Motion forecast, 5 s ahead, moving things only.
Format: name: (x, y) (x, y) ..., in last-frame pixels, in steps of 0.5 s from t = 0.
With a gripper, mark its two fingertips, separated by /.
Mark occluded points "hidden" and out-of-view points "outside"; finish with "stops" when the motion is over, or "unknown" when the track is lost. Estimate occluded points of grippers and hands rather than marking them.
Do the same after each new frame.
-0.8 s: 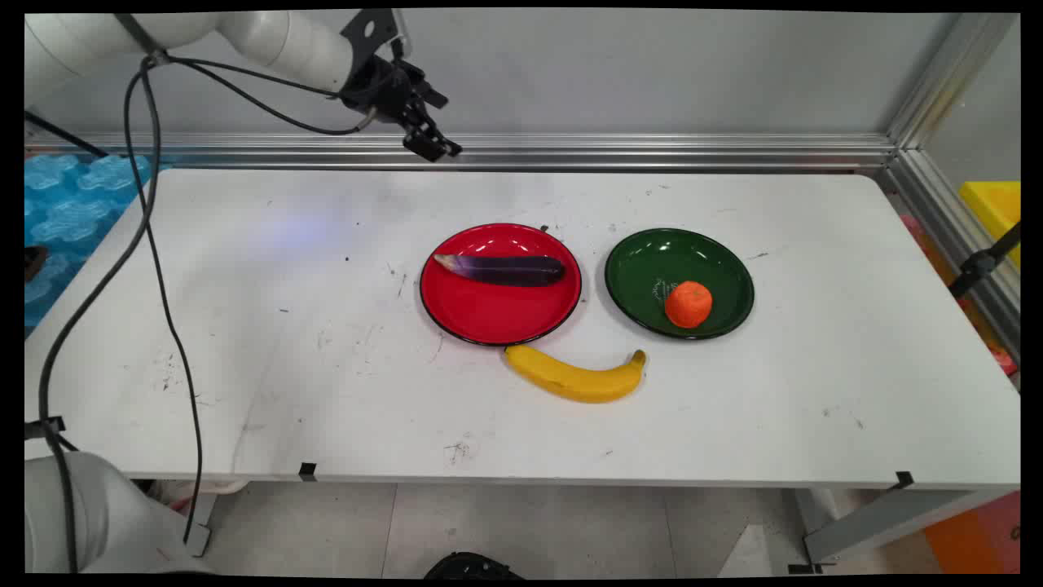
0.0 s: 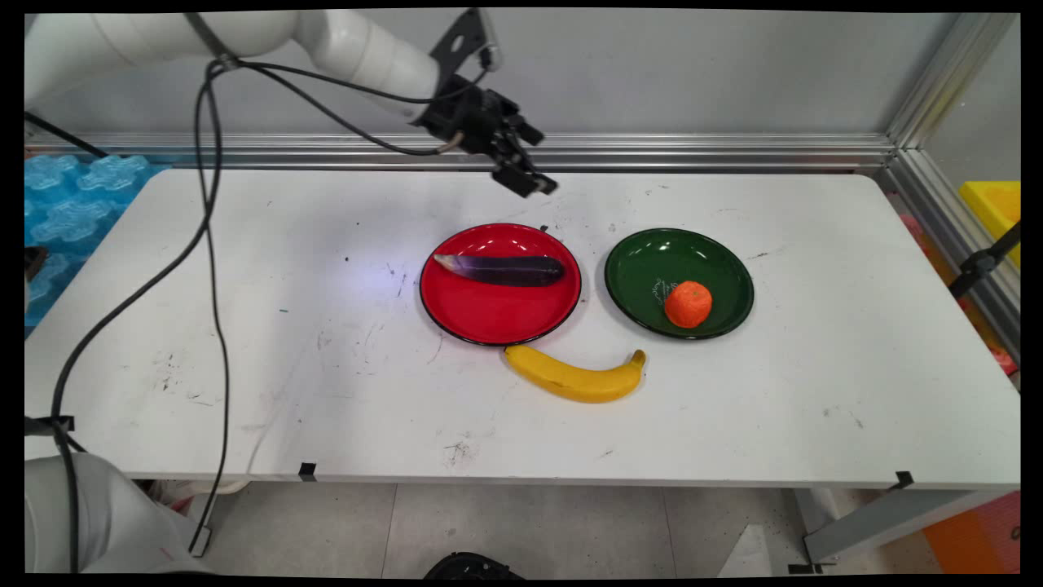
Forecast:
black robot gripper: (551, 187)/(541, 139) (610, 209)/(598, 158) (670, 230)/(655, 178) (688, 264)/(680, 212) (697, 291)/(684, 236) (701, 311)/(686, 254) (701, 316)/(686, 259) (698, 315)/(682, 259) (693, 315)/(677, 261) (695, 320)/(680, 266) (699, 322)/(686, 277)

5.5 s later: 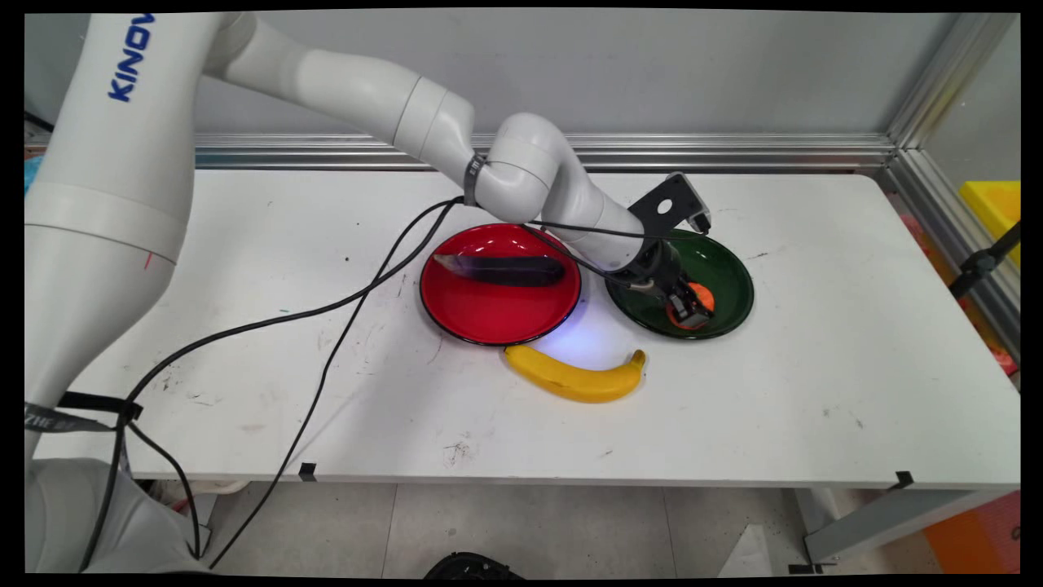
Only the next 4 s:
orange fruit: (691, 305) (693, 269) (649, 245) (580, 251) (512, 258) (470, 273) (469, 284) (486, 293) (494, 302)
black robot gripper: (702, 321)/(693, 292) (704, 282)/(696, 254) (658, 259)/(650, 230) (591, 265)/(584, 235) (523, 271)/(518, 240) (480, 286)/(477, 255) (479, 297)/(477, 266) (496, 306)/(493, 273) (504, 314)/(498, 271)

